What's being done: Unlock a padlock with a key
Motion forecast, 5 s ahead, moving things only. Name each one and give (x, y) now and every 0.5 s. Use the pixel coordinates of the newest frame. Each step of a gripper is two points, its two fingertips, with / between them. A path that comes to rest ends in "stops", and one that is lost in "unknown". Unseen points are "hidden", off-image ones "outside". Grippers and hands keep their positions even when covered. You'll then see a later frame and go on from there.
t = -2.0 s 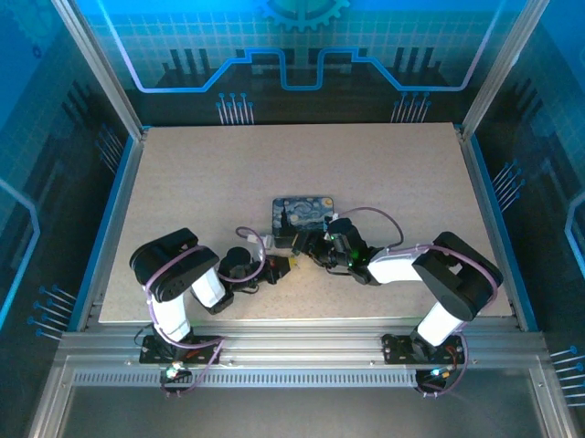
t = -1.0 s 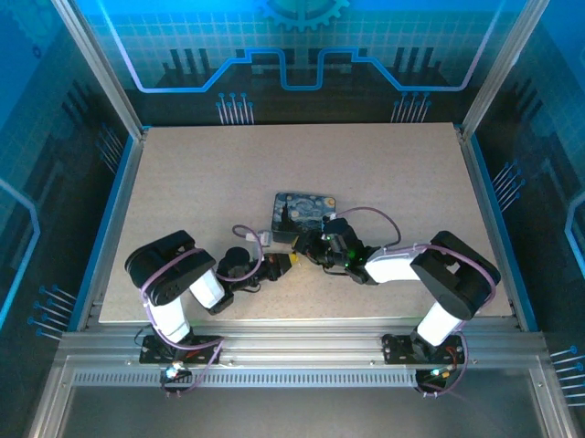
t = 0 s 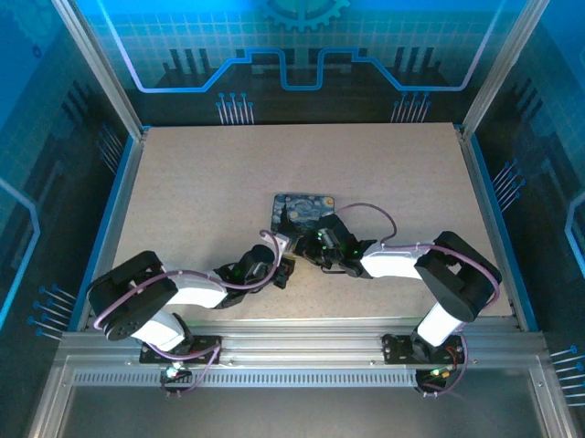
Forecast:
blue Starry Night tin box: (303, 219) (303, 219) (303, 220) (302, 220) (302, 220) (302, 219) (298, 217) (293, 215) stops
robot's right gripper: (298, 245)/(301, 247) (299, 244)/(313, 252) (309, 241)/(323, 249) (303, 251)/(314, 258) (308, 241)/(319, 249) (309, 242)/(318, 248) (296, 247)/(304, 254) (294, 247)/(299, 253) (293, 246)/(300, 252) (290, 244)/(298, 251) (288, 240)/(292, 244)

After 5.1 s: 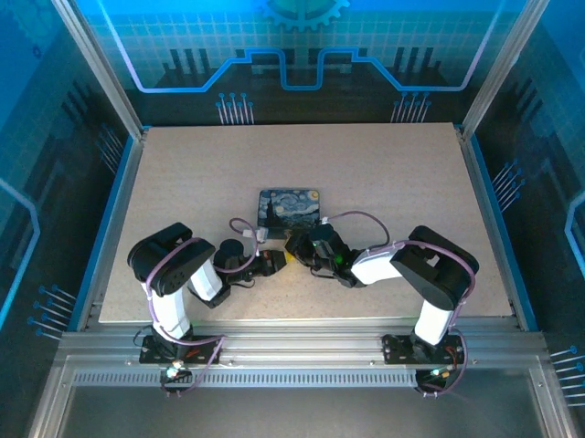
blue Starry Night tin box: (289, 214) (294, 217) (301, 218) (304, 219) (309, 219) (314, 218) (319, 217) (324, 215) (326, 212) (329, 209) (332, 207)
small blue padlock: (291, 244) (301, 245) (309, 245) (310, 245) (312, 245) (320, 245) (332, 241) (344, 235) (349, 230) (352, 226) (355, 223)
small silver key on ring: (291, 255) hidden hidden hidden hidden hidden hidden hidden (351, 242) (353, 239) (356, 235)
robot's left gripper: (290, 254)/(290, 254) (284, 255)/(290, 255) (281, 243)/(285, 243) (281, 243)/(284, 242) (281, 239)/(284, 239) (281, 239)/(284, 239) (279, 238)/(282, 238) (275, 222)/(281, 224) (279, 215)/(286, 216) (307, 212)/(316, 216) (312, 212)/(322, 215)
robot's right gripper: (288, 241)/(292, 244) (300, 243)/(304, 245) (309, 247)/(314, 246) (310, 248)/(315, 246) (311, 248)/(315, 247) (323, 249)/(327, 248) (330, 244)/(334, 245) (344, 236)/(347, 237) (346, 230)/(349, 233) (352, 228)/(355, 231) (352, 221)/(354, 224)

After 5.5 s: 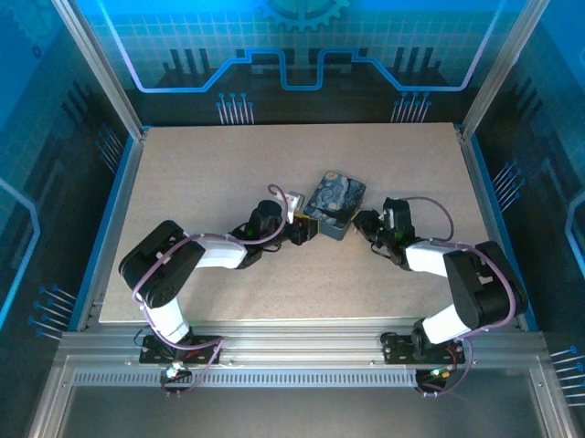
blue Starry Night tin box: (335, 205) (333, 201) (332, 196) (340, 203) (348, 209) (350, 209) (352, 208) (354, 208) (356, 207) (357, 205) (356, 201)
small blue padlock: (358, 220) (353, 218) (348, 216) (358, 219) (368, 222) (371, 223) (374, 224) (377, 224) (379, 223) (382, 220) (383, 215)
small silver key on ring: (358, 232) (354, 230) (350, 227) (360, 230) (369, 233) (372, 234) (374, 235) (376, 235) (379, 234) (380, 231) (382, 225)
robot's left gripper: (308, 216)/(318, 221) (306, 221)/(316, 225) (308, 221)/(317, 225) (316, 216)/(322, 219) (318, 202)/(324, 205) (318, 202)/(324, 205) (327, 194)/(337, 198) (334, 195)/(343, 199) (337, 197)/(346, 202) stops
robot's right gripper: (358, 216)/(361, 219) (358, 207)/(360, 210) (347, 215)/(349, 217) (364, 233)/(367, 236) (366, 220)/(369, 223) (369, 225)/(371, 228) (371, 225)/(373, 228) (373, 218)/(375, 222) (376, 221)/(378, 225) (380, 216)/(382, 219) (381, 210)/(382, 214)

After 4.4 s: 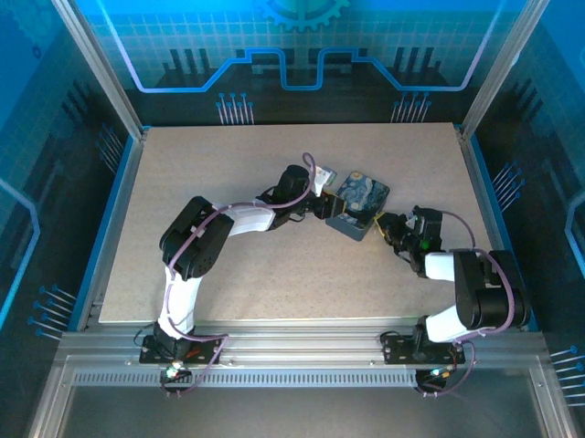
blue Starry Night tin box: (357, 206) (356, 202) (356, 201) (356, 200) (354, 198) (349, 200) (340, 197) (321, 180) (311, 172) stops
small blue padlock: (381, 222) (383, 215) (385, 214) (386, 211) (393, 215) (382, 228) (357, 228) (312, 210) (293, 205) (300, 226) (307, 239)
small silver key on ring: (380, 233) (381, 225) (383, 224) (384, 221) (388, 222) (380, 237) (359, 238) hidden hidden hidden (313, 248)
robot's left gripper: (338, 198)/(346, 203) (338, 198)/(346, 203) (338, 198)/(347, 204) (336, 197)/(345, 203) (334, 196)/(345, 203) (324, 200)/(336, 208) (297, 205)/(312, 213) (265, 220)/(281, 226) (248, 225)/(266, 231) (242, 226)/(260, 231) (240, 229)/(259, 233)
robot's right gripper: (380, 217)/(381, 221) (381, 210)/(382, 214) (382, 208)/(382, 212) (383, 203)/(382, 207) (390, 208)/(390, 211) (385, 225)/(387, 229) (360, 231)/(363, 233) (311, 204)/(315, 205) (288, 203)/(292, 203) (295, 234)/(300, 233) (306, 232)/(322, 229)

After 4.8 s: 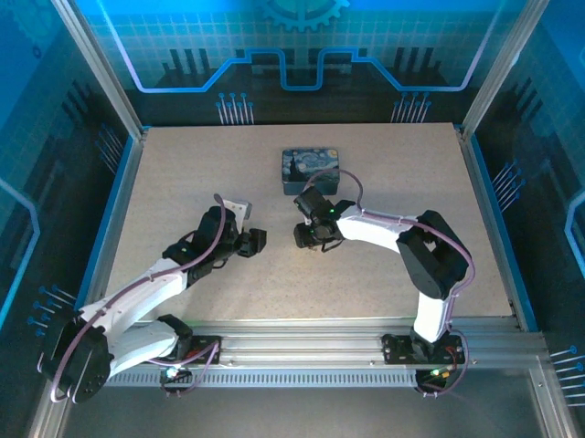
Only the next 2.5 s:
robot's left gripper: (241, 228)/(260, 232) (231, 226)/(256, 231) (198, 207)/(231, 210) (189, 208)/(220, 210) (190, 199)/(221, 200) (190, 202)/(221, 202)
robot's right gripper: (302, 236)/(315, 234) (328, 213)/(349, 212) (398, 207)/(433, 214) (389, 209)/(421, 211) (385, 201)/(417, 202) (385, 201)/(417, 202)

